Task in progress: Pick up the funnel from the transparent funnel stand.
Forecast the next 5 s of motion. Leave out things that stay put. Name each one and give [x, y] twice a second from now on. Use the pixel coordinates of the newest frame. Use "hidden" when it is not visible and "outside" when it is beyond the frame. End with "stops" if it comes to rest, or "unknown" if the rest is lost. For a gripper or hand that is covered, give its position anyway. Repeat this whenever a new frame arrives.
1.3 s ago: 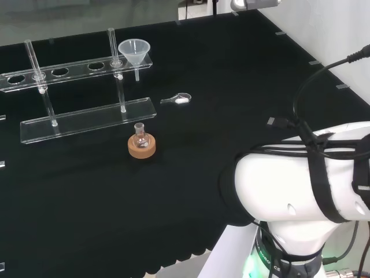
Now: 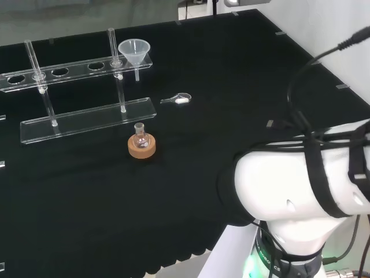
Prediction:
robot's hand: outside outside outside outside [125, 12] [117, 30] [124, 36] [123, 44] [127, 48] [134, 49] [129, 49]

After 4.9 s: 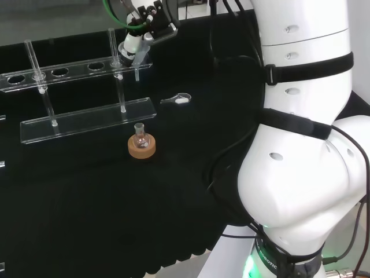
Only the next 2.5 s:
translucent plastic funnel: [135, 54] [135, 54] [135, 54] [135, 53] [132, 39] [127, 21]
robot's hand: [129, 49] [132, 49] [133, 50] [130, 51] [140, 51] [137, 25]

